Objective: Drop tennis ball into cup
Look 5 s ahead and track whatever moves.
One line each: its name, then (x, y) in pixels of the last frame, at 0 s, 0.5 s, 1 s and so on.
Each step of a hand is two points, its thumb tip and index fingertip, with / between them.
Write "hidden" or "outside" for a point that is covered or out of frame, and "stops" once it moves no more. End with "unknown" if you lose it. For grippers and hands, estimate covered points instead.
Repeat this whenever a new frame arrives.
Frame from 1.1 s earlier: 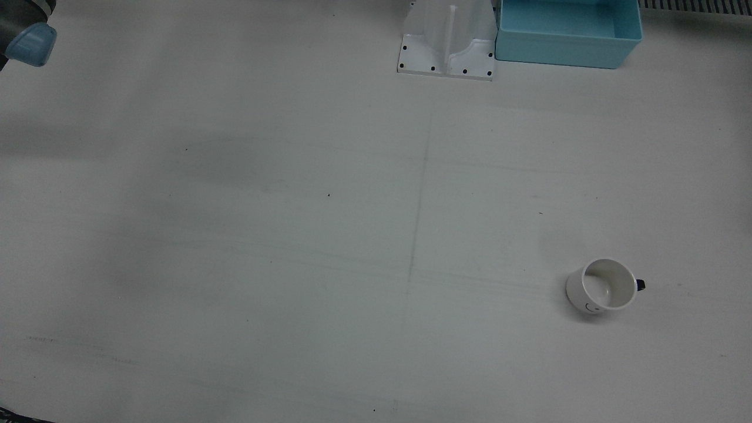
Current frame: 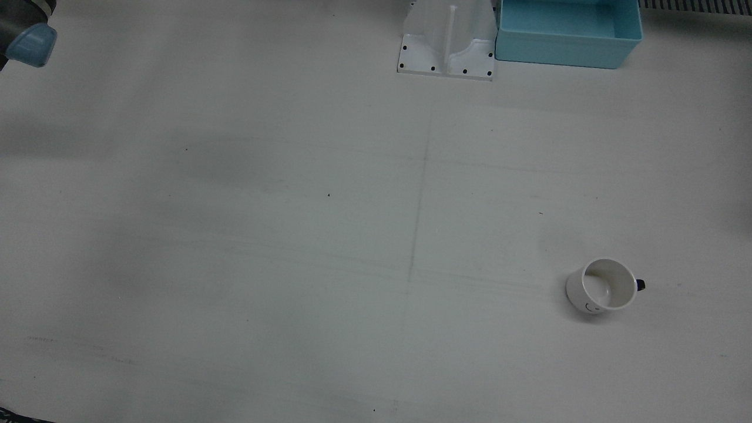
yellow tennis ball: hidden hidden hidden hidden hidden hidden hidden (659, 257) (649, 263) (628, 275) (608, 286)
robot hand: outside outside outside outside outside (718, 206)/(727, 225) (677, 219)/(685, 238) (636, 232)/(642, 251) (618, 240)/(619, 268) (620, 242)/(614, 289) (622, 244)/(608, 310)

